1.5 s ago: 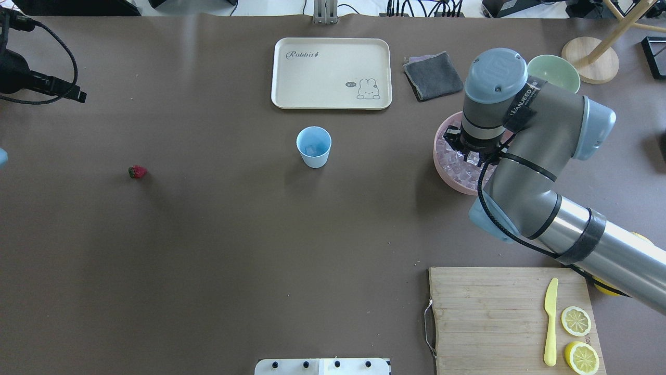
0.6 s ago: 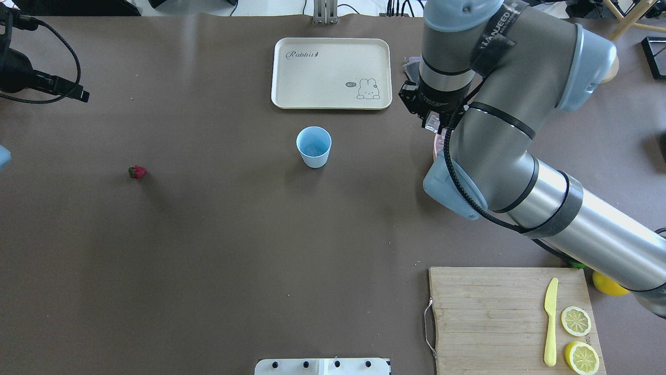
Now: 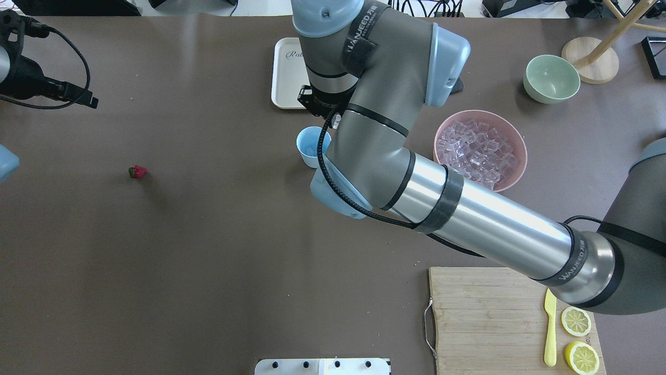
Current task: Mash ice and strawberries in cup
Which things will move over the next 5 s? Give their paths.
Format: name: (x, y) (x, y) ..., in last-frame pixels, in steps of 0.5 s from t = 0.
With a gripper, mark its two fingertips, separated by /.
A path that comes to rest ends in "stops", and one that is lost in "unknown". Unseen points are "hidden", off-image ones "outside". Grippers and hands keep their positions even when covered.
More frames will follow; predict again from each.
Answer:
clear ice cube: (336, 121) hidden hidden hidden hidden hidden (314, 150) stops
robot's left gripper: (59, 95)/(95, 103) (59, 98)/(94, 106) (60, 98)/(95, 106) (62, 97)/(97, 105) (62, 97)/(97, 105) (60, 99)/(96, 106) (62, 98)/(98, 105) (86, 111)/(121, 116) (106, 133)/(140, 140) (107, 152)/(139, 160) (102, 153)/(135, 162)
robot's right gripper: (336, 125)/(349, 128) (313, 117)/(325, 119) (312, 124)/(324, 125) (310, 135)/(322, 136) (309, 143)/(320, 144) (305, 143)/(323, 145) (303, 127)/(338, 129) (404, 95)/(444, 95) (552, 81)/(601, 76) (624, 104)/outside (650, 128)/outside

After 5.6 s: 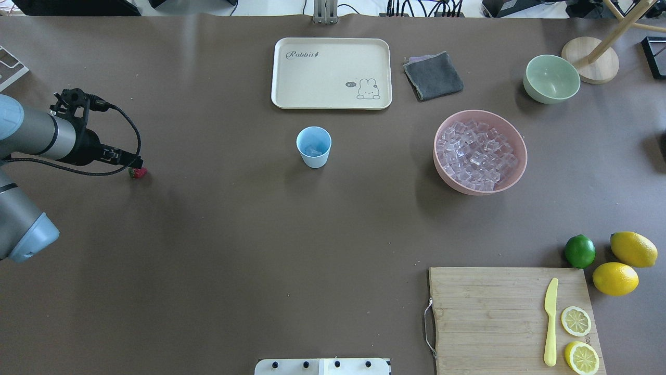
red strawberry: (137, 172) hidden hidden hidden hidden hidden (233, 134) (263, 133) hidden hidden hidden
robot's left gripper: (106, 155)/(139, 164) (120, 163)/(149, 171) (126, 168)/(152, 176) (130, 170)/(151, 177) (137, 170)/(149, 174) (145, 156)/(157, 159) (197, 131)/(210, 133) (275, 130)/(289, 131) (301, 118)/(315, 120) (306, 128)/(319, 130) (309, 136)/(323, 138)

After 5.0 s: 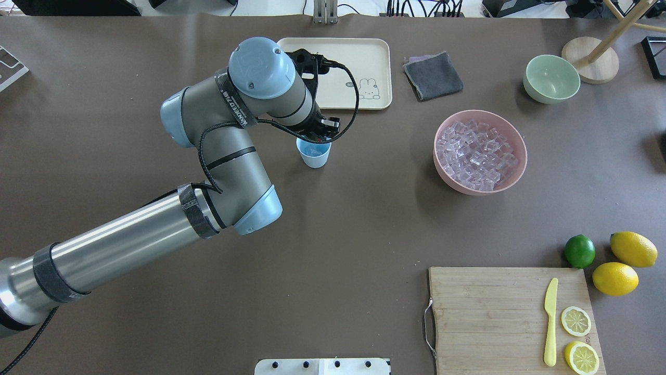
robot's left gripper: (309, 136)/(323, 138) (305, 138)/(319, 139) (295, 135)/(329, 139) (261, 121)/(299, 124) (147, 88)/(188, 86) (7, 68)/(49, 63) outside outside outside outside outside

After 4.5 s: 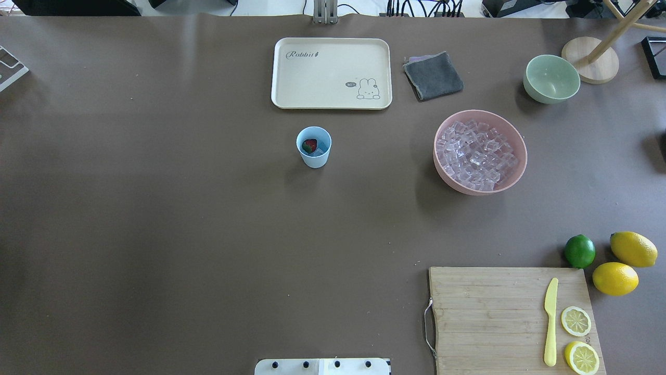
steel muddler with black tip: hidden hidden hidden hidden hidden hidden hidden hidden (12, 137) (64, 83) (112, 43)
robot's left gripper: outside outside outside outside outside outside outside outside outside/(1, 167) (47, 103)/(61, 101) (97, 66)/(112, 63)

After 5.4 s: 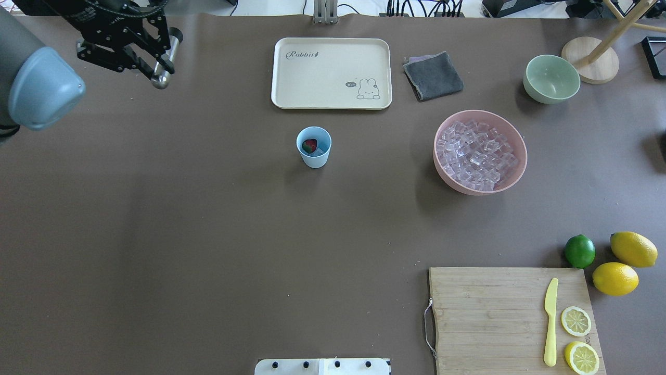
steel muddler with black tip: (168, 58) (212, 81) (231, 90) (243, 95) (243, 98) (249, 112) (258, 126) (265, 127) (267, 117) (281, 117) (295, 128)
robot's left gripper: (154, 77)/(169, 70) (208, 94)/(220, 85) (229, 100)/(240, 88) (244, 110)/(255, 98) (242, 109)/(253, 97) (244, 119)/(255, 106) (261, 148)/(272, 136) (274, 151)/(285, 140) (264, 123)/(275, 110) (279, 120)/(290, 108) (298, 132)/(310, 121)

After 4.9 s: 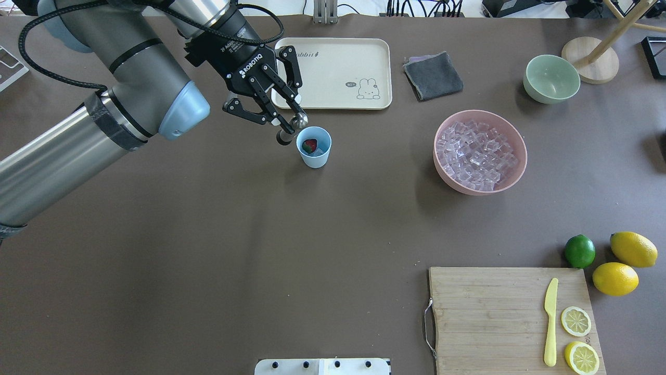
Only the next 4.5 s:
steel muddler with black tip: (292, 129) (303, 125) (313, 126) (320, 136) (332, 125) (326, 127) (324, 136) (309, 131) (258, 93) (206, 55)
robot's left gripper: (293, 133)/(304, 121) (310, 126)/(321, 115) (316, 130)/(326, 120) (325, 143)/(335, 133) (338, 130)/(348, 119) (331, 126)/(341, 116) (327, 148)/(336, 138) (332, 136)/(342, 126) (296, 91)/(306, 79) (194, 58)/(203, 46)

